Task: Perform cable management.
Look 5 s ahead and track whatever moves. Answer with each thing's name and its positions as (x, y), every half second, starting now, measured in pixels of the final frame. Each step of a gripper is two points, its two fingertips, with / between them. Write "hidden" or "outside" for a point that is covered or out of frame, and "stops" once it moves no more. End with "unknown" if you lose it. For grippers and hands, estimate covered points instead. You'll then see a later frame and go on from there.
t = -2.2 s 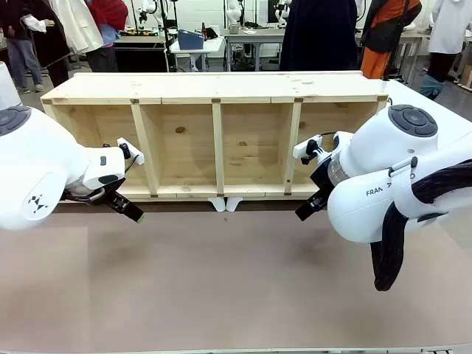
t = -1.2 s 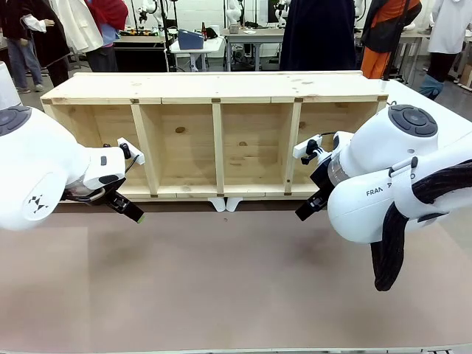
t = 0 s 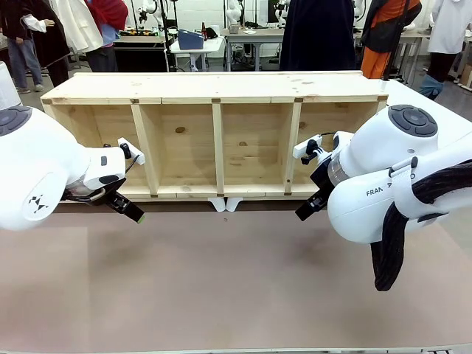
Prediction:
robot's left gripper: (144, 220)/(120, 204) (136, 202)/(112, 184) (106, 155)/(75, 135) (24, 114)/outside outside outside stops
robot's right gripper: (324, 200)/(300, 217) (327, 188)/(303, 207) (359, 154)/(328, 172) (413, 128)/(372, 144) (432, 129)/(390, 142) stops

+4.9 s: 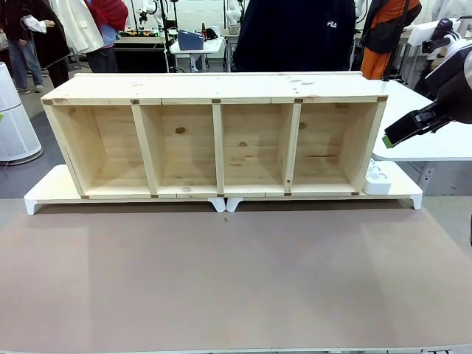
black power cable with plug: hidden (114, 55) hidden hidden hidden hidden hidden hidden (149, 211) (150, 220) (155, 233)

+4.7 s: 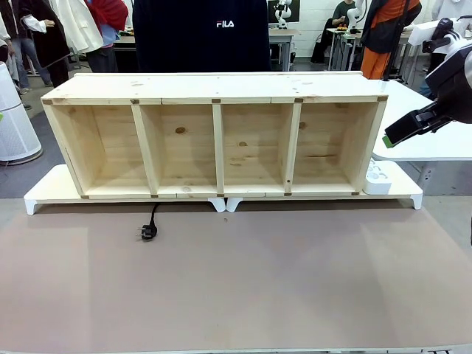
black power cable with plug: (150, 226) (158, 237) (163, 247) (167, 254) (166, 258) (164, 258) stops
robot's right gripper: (428, 128)/(387, 142) (428, 128)/(387, 142) (428, 128)/(387, 142) (428, 128)/(387, 142) (428, 128)/(387, 142) (428, 128)/(387, 142) (428, 128)/(387, 142) (428, 128)/(387, 142) (382, 120)/(341, 136) (318, 125)/(278, 141) (255, 149)/(219, 164)

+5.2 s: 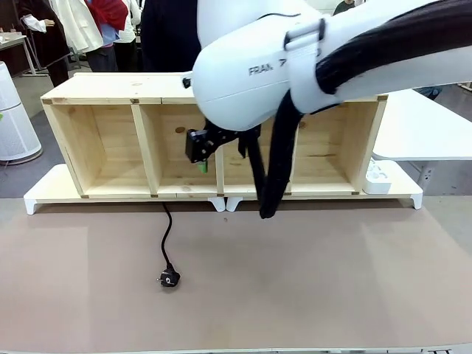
black power cable with plug: (164, 254) (168, 252) (168, 252) (168, 252) (168, 252) (168, 252) (168, 252) (168, 252) (168, 252) (169, 252) (175, 250)
robot's right gripper: (239, 157)/(202, 170) (218, 177)/(182, 186) (212, 187)/(174, 197) (213, 186)/(176, 196) (204, 193)/(168, 203) (187, 217)/(151, 230) (189, 238)/(154, 253) (189, 252)/(155, 267) (191, 266)/(155, 282) (190, 272)/(168, 281) (184, 271)/(179, 273)

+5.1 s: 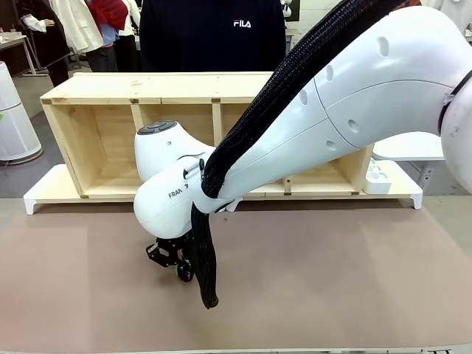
black power cable with plug: (176, 250) (176, 251) (176, 250) (176, 250) (175, 250) (179, 250) (195, 251) (218, 251) (237, 247) (250, 234) (256, 224)
robot's right gripper: (183, 271)/(181, 272) (186, 270)/(180, 273) (185, 270)/(179, 272) (185, 270)/(179, 272) (185, 270)/(179, 272) (186, 266)/(180, 269) (218, 285)/(212, 289) (242, 301)/(235, 304) (264, 292)/(256, 295) (272, 266)/(264, 267) (276, 258)/(268, 259)

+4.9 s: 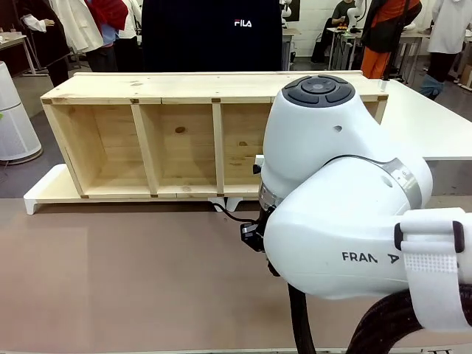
black power cable with plug: (257, 223) (255, 226) (266, 218) (292, 198) (320, 192) (336, 190) (335, 182) (337, 178) (334, 167) (324, 170) (324, 170)
robot's right gripper: (277, 257)/(269, 257) (275, 260)/(267, 260) (289, 251)/(281, 251) (341, 215)/(333, 213) (400, 200)/(392, 197) (435, 198)/(426, 195) (422, 183)/(415, 181) (430, 177)/(422, 176) (423, 159)/(415, 159) (406, 149)/(399, 148) (406, 144)/(400, 144)

